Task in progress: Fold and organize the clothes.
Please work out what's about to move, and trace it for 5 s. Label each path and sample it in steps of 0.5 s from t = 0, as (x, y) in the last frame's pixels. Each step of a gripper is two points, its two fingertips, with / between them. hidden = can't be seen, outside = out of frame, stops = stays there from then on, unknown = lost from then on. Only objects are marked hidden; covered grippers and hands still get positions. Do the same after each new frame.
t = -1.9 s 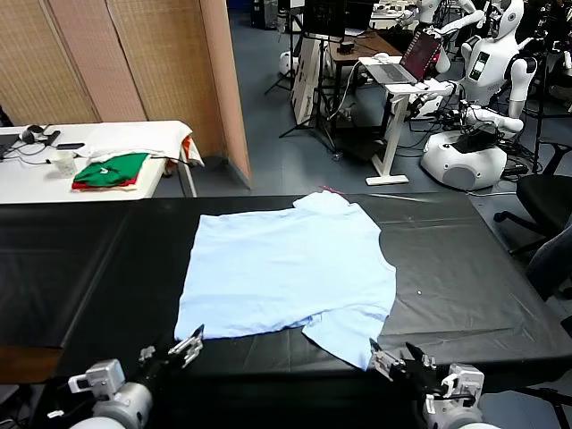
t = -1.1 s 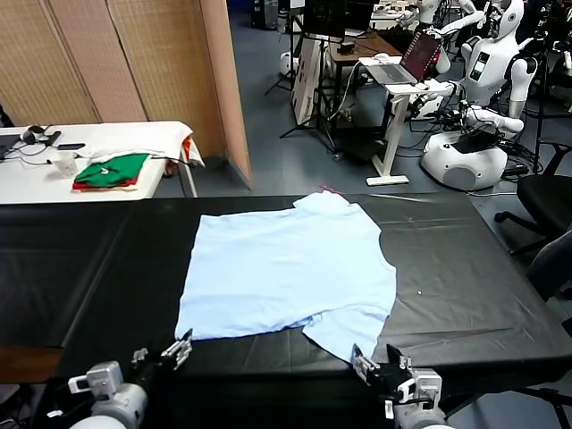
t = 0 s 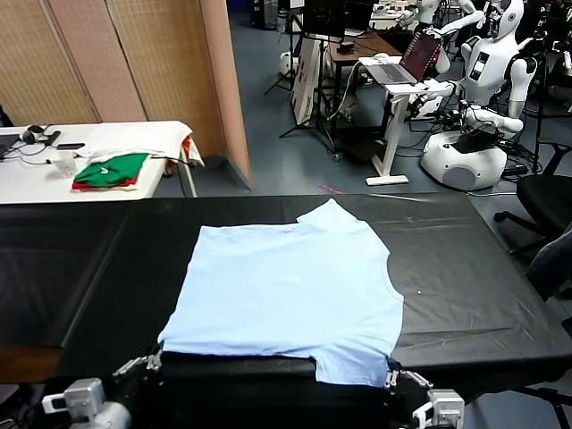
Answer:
light blue T-shirt: (291, 296) (291, 278) (291, 267) (291, 263) (291, 263) (291, 263) (289, 264) (284, 267) (279, 270) (275, 275) (274, 284)
robot's left gripper: (164, 339)/(168, 339) (174, 299)/(178, 298) (185, 275)/(189, 274) (188, 268)/(191, 267) (180, 270)/(196, 269) (170, 297)/(205, 296) (175, 304)/(203, 303) (185, 306)/(188, 306) (178, 315)/(181, 315) (178, 318)/(182, 318) (174, 319)/(178, 319)
robot's right gripper: (385, 323)/(381, 323) (376, 280)/(373, 280) (370, 264)/(367, 264) (365, 257)/(362, 258) (387, 268)/(354, 275) (403, 289)/(369, 294) (387, 294)/(376, 296) (390, 301)/(387, 301) (398, 306)/(365, 312) (388, 306)/(371, 310) (388, 322)/(385, 323)

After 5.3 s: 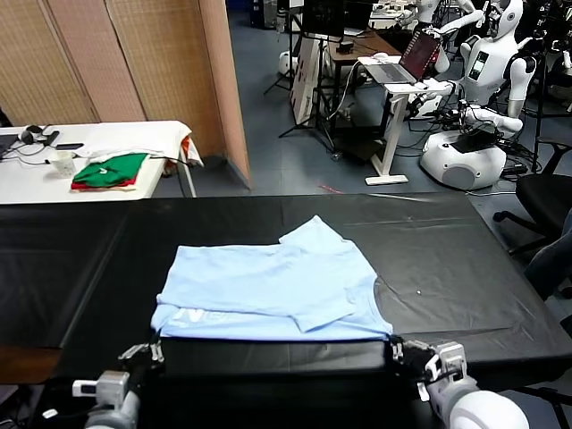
light blue T-shirt: (273, 290) (271, 293) (268, 297) (266, 300) (266, 300) (266, 300) (266, 300) (265, 300) (265, 300) (264, 308) (267, 316)
robot's left gripper: (161, 329)/(165, 330) (133, 357)/(163, 356) (135, 322)/(178, 318) (160, 262)/(193, 261) (158, 256)/(189, 254) (162, 259)/(191, 258) (177, 259)/(183, 259) (176, 252)/(180, 252) (169, 253)/(173, 253) (168, 270)/(173, 270) (162, 301)/(166, 301)
robot's right gripper: (386, 338)/(382, 339) (395, 336)/(358, 346) (394, 266)/(360, 272) (366, 223)/(336, 228) (351, 227)/(324, 233) (342, 234)/(323, 238) (333, 233)/(330, 233) (340, 220)/(337, 221) (358, 237)/(355, 238) (365, 277)/(362, 278) (360, 303)/(357, 304)

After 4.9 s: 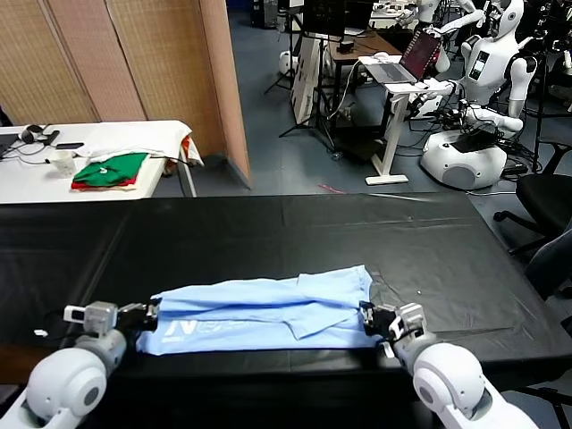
robot's left gripper: (163, 297)/(167, 298) (155, 313)/(167, 315) (140, 302)/(179, 304) (153, 292)/(188, 292) (153, 299)/(187, 299) (166, 292)/(173, 292) (174, 273)/(178, 273) (146, 276)/(181, 276) (146, 294)/(179, 290) (159, 295)/(183, 293) (174, 294)/(178, 294)
robot's right gripper: (360, 301)/(357, 302) (362, 302)/(350, 306) (387, 271)/(352, 279) (382, 266)/(350, 269) (372, 268)/(347, 270) (368, 268)/(365, 268) (373, 267)/(358, 267) (395, 260)/(361, 261) (401, 260)/(366, 261) (398, 258)/(363, 259) (398, 255)/(363, 256)

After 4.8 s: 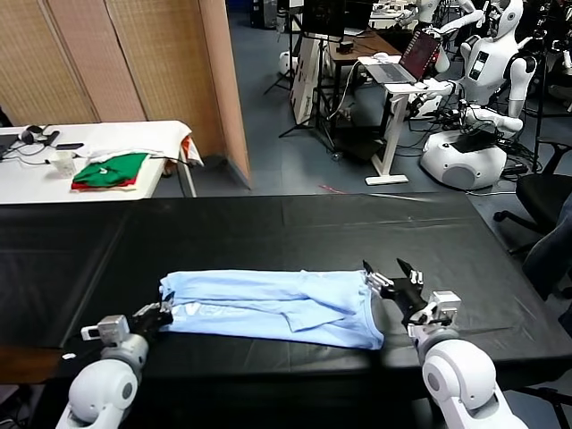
light blue T-shirt: (270, 307) (248, 304) (223, 303) (243, 303) (262, 304) (266, 304) stops
robot's left gripper: (173, 294)/(179, 293) (153, 286)/(158, 287) (127, 275)/(133, 276) (224, 277)/(229, 278) (287, 275)/(292, 275) (302, 278)/(306, 278) (300, 282)/(326, 282) (249, 268)/(283, 269) (204, 280)/(239, 281) (201, 283)/(234, 280) (205, 292)/(233, 285)
robot's right gripper: (397, 256)/(362, 257) (399, 255)/(364, 255) (399, 256)/(363, 256) (414, 273)/(377, 273) (408, 286)/(372, 285) (407, 286)/(371, 286) (395, 284)/(359, 286) (353, 274)/(319, 284) (343, 267)/(311, 276) (353, 260)/(319, 265) (365, 259)/(329, 263)

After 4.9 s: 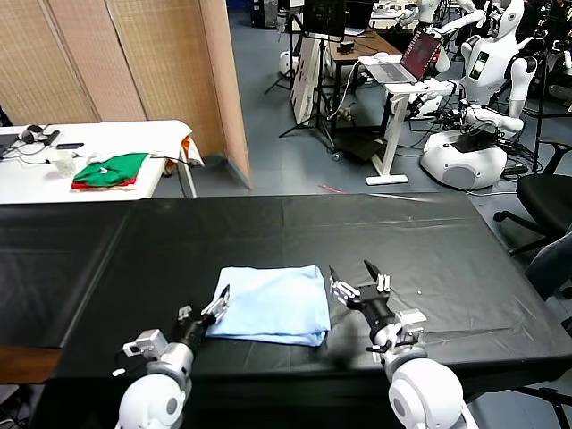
light blue T-shirt: (270, 305) (270, 305) (223, 299) (128, 278) (137, 289) (179, 300) (205, 305) (205, 305) (234, 300) (278, 292) (278, 292)
robot's left gripper: (203, 291)/(231, 284) (216, 295)/(234, 288) (202, 283)/(207, 282) (107, 252)/(113, 253) (119, 245)/(125, 246) (228, 287)/(233, 288) (238, 262)/(275, 270) (192, 252)/(233, 259) (174, 257)/(216, 262) (174, 263)/(216, 266) (180, 275)/(220, 276)
robot's right gripper: (364, 258)/(328, 263) (365, 257)/(329, 261) (370, 260)/(333, 264) (369, 264)/(333, 267) (373, 269)/(337, 273) (360, 279)/(325, 283) (313, 299)/(283, 302) (268, 304)/(244, 307) (273, 298)/(270, 299) (332, 287)/(322, 288) (371, 274)/(337, 282)

